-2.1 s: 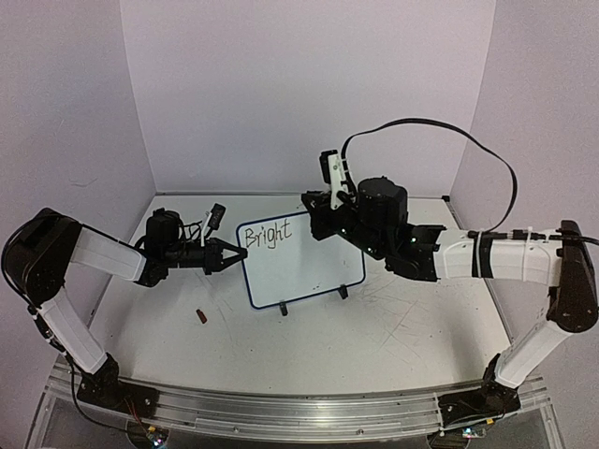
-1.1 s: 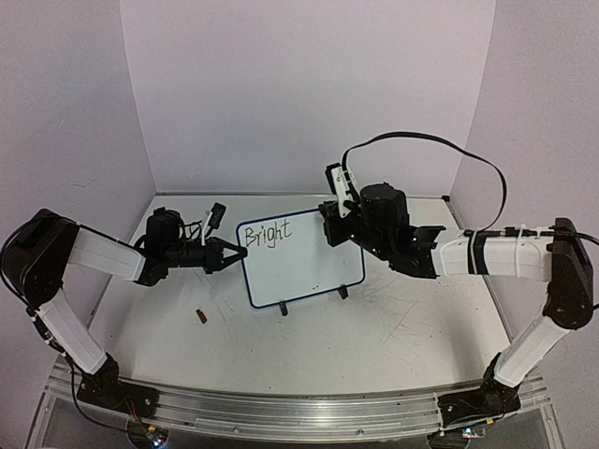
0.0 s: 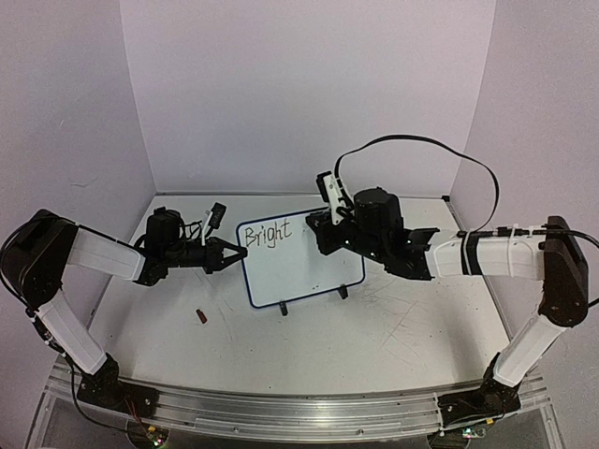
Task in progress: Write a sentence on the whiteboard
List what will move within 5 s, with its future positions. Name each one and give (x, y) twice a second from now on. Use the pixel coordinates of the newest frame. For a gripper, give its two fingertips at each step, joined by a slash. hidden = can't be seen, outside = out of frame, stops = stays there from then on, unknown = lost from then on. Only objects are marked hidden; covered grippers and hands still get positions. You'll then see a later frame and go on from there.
right gripper: (306, 221)/(311, 217) (313, 217)/(317, 213) (312, 217)/(316, 213) (313, 216)/(318, 212) (310, 211)/(315, 207) (306, 212)/(311, 208) (305, 218)/(310, 215) (308, 219)/(312, 216) (312, 216)/(317, 212) (314, 210)/(319, 206) (314, 207)/(319, 203)

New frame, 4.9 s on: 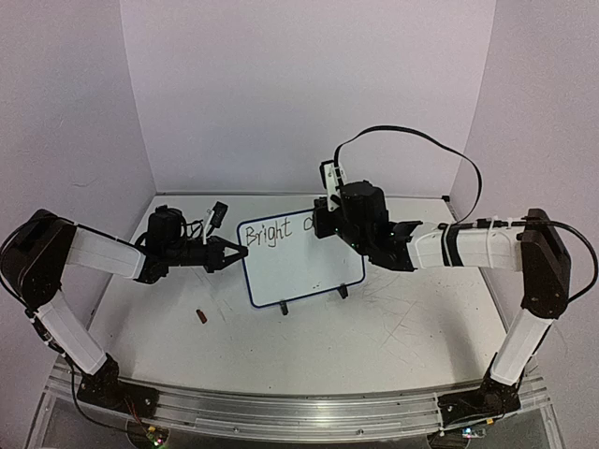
marker pen: hidden hidden (319, 225) (327, 219) (329, 219) (327, 215) (323, 216) (325, 218) (327, 220) hidden hidden
right gripper: (314, 206)/(319, 202) (314, 213)/(319, 209) (318, 219)/(323, 215) (327, 213)/(331, 209) (328, 212)/(333, 208) (326, 208)/(330, 204) (322, 211)/(327, 207) (324, 213)/(329, 209) stops

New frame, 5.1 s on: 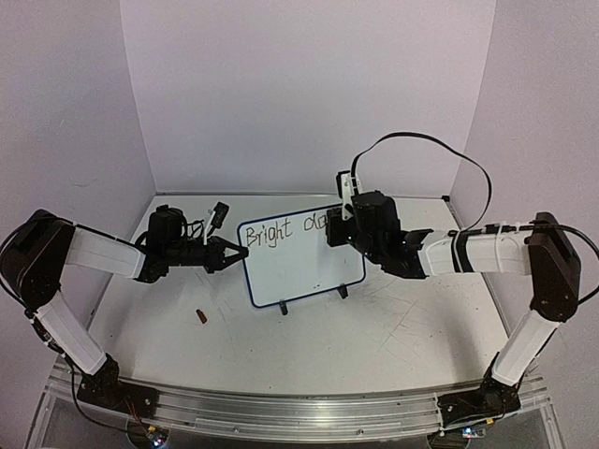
right gripper: (328, 215)/(332, 211) (337, 208)/(342, 204) (335, 207)/(340, 204) (333, 207)/(337, 203) (332, 209)/(336, 205) (333, 213)/(337, 209) (335, 214)/(340, 210) (335, 209)/(340, 205) (335, 206)/(340, 202) (335, 218)/(340, 214) (340, 218)/(344, 214)

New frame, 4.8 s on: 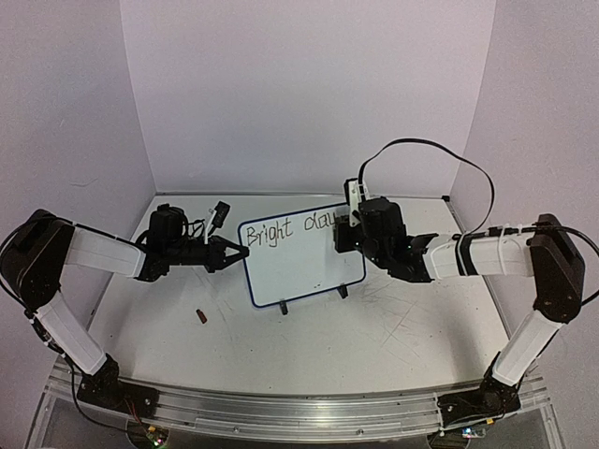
right gripper: (335, 223)/(340, 219) (345, 212)/(349, 208) (352, 203)/(357, 199) (348, 204)/(353, 201) (345, 204)/(350, 200) (343, 205)/(348, 202) (342, 207)/(347, 203) (344, 210)/(349, 206) (345, 215)/(349, 211) stops

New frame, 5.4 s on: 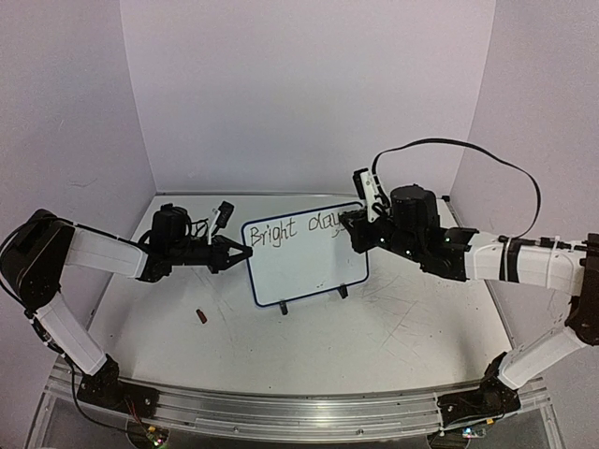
marker pen: (343, 227) (312, 237) (282, 248) (269, 259) (261, 266) hidden hidden hidden hidden hidden hidden
right gripper: (340, 221)/(344, 217) (308, 232)/(313, 228) (278, 242)/(283, 239) (265, 252)/(270, 248) (260, 257)/(265, 253) (268, 254)/(272, 251) (261, 254)/(266, 251) (259, 254)/(264, 251) (263, 261)/(267, 257) (265, 258)/(270, 254) (266, 255)/(271, 251)

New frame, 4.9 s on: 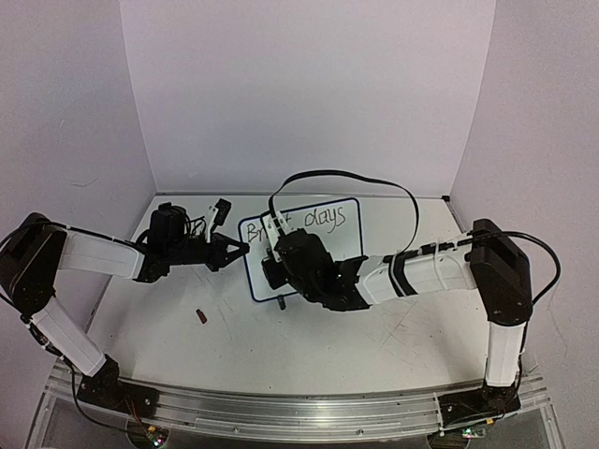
right gripper: (266, 255)/(271, 252) (267, 253)/(271, 249) (268, 254)/(272, 250) (272, 252)/(277, 248) (278, 235)/(283, 232) (275, 239)/(280, 235) (274, 244)/(279, 240) (275, 252)/(280, 248) stops

